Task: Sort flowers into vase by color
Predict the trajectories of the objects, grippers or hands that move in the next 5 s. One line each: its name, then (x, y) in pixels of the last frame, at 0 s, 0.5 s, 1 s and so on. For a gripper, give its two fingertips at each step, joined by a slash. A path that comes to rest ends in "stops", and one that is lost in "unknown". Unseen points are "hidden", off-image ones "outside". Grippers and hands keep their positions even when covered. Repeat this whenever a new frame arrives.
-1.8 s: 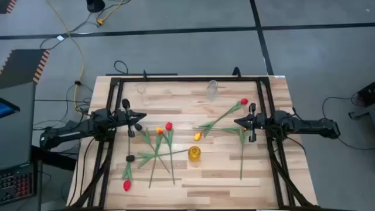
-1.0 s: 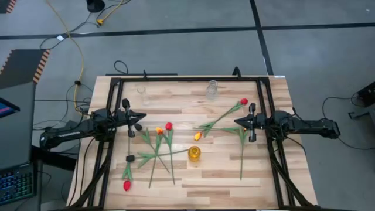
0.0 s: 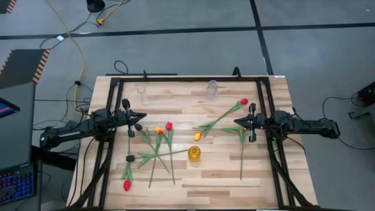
black tulip: (243, 146) (243, 146) (243, 146) (243, 146) (243, 146) (243, 146) (243, 146) (243, 146) (242, 146) (240, 145) (234, 134)
yellow-orange tulip: (224, 129) (224, 129) (224, 129) (224, 129) (224, 129) (224, 129) (224, 129) (224, 129) (223, 129) (219, 129) (217, 130)
robot's right gripper: (234, 121)/(234, 120) (234, 121)/(234, 120) (236, 122)/(236, 114) (238, 119)/(238, 109) (235, 123)/(238, 117) (240, 129)/(247, 126) (241, 137)/(249, 134) (240, 144)/(247, 141) (240, 146)/(244, 144) (241, 145)/(242, 145) (232, 137)/(232, 137)

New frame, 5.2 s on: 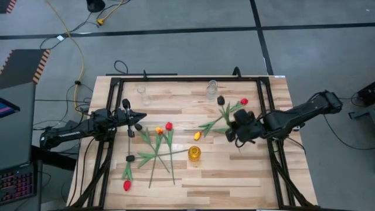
black tulip: (229, 123) (225, 83) (214, 65) (211, 67) (209, 70) (209, 72) (211, 73) (212, 73) (214, 71) stops
robot's left gripper: (147, 115)/(147, 115) (147, 115)/(147, 115) (147, 115)/(147, 115) (147, 115)/(147, 115) (147, 115)/(147, 115) (147, 115)/(147, 115) (147, 115)/(147, 115) (147, 115)/(147, 115) (145, 110)/(145, 113) (147, 126)/(148, 127) (146, 141)/(149, 138)
robot's right gripper: (227, 123)/(228, 122) (221, 84)/(222, 84) (210, 64)/(211, 64) (209, 65)/(210, 64) (207, 70)/(208, 69) (207, 70)/(208, 69) (209, 70)/(211, 69) (214, 78)/(220, 73) (222, 86)/(228, 80) (222, 90)/(227, 83) (221, 91)/(226, 84)

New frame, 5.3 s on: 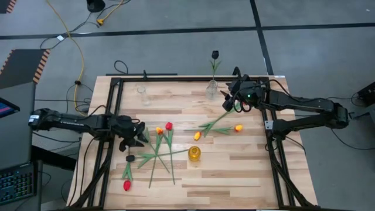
black tulip: (151, 146) (151, 146) (151, 146) (151, 146) (151, 146) (153, 140) (158, 119) (167, 97) (183, 87) (198, 76) (204, 73)
robot's left gripper: (145, 146)/(148, 143) (148, 146)/(150, 144) (149, 145)/(151, 143) (148, 142)/(150, 141) (148, 141)/(149, 140) (153, 136)/(153, 136) (160, 115)/(160, 115) (168, 94)/(168, 94) (182, 84)/(182, 84) (204, 73)/(204, 73) (204, 69)/(204, 69)

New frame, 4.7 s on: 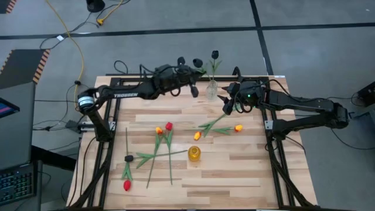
black tulip: (204, 72) (203, 73) (203, 74) (203, 75) (204, 75) (204, 75) (206, 76) (207, 77) stops
robot's left gripper: (205, 70)/(205, 70) (205, 70)/(205, 70) (204, 72)/(204, 72) (203, 70)/(205, 74) (204, 62)/(207, 67) (209, 64)/(211, 68) (217, 68)/(219, 72) (211, 67)/(215, 76) (208, 65)/(212, 74) (206, 61)/(210, 71) (200, 56)/(204, 66)

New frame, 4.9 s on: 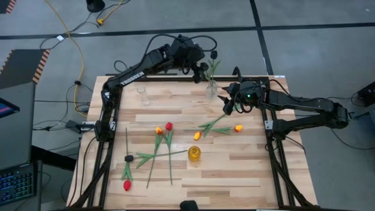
robot's left gripper: (203, 57)/(207, 67) (177, 71)/(180, 81) (172, 97)/(174, 107) (153, 116)/(158, 124) (148, 134)/(152, 142) (152, 136)/(158, 142) (154, 142)/(159, 147) (157, 141)/(161, 145) (158, 143)/(159, 145) (156, 143)/(158, 146) (154, 147)/(158, 151)

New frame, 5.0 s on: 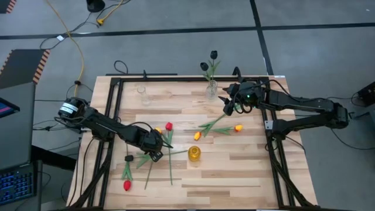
yellow-orange tulip: (154, 155) (153, 155) (152, 154) (154, 148) (159, 132) (148, 117) (136, 102) (135, 88) (144, 71) (142, 64) (142, 69)
black tulip: (152, 156) (152, 156) (152, 156) (153, 155) (161, 139) (163, 137) (166, 135) stops
robot's left gripper: (154, 147)/(158, 151) (153, 149)/(156, 153) (154, 150)/(155, 151) (158, 146)/(158, 146) (162, 131)/(162, 131) (159, 115)/(159, 115) (148, 99)/(148, 99) (131, 84)/(131, 84) (146, 71)/(146, 71) (146, 68)/(146, 68) (143, 70)/(143, 70)

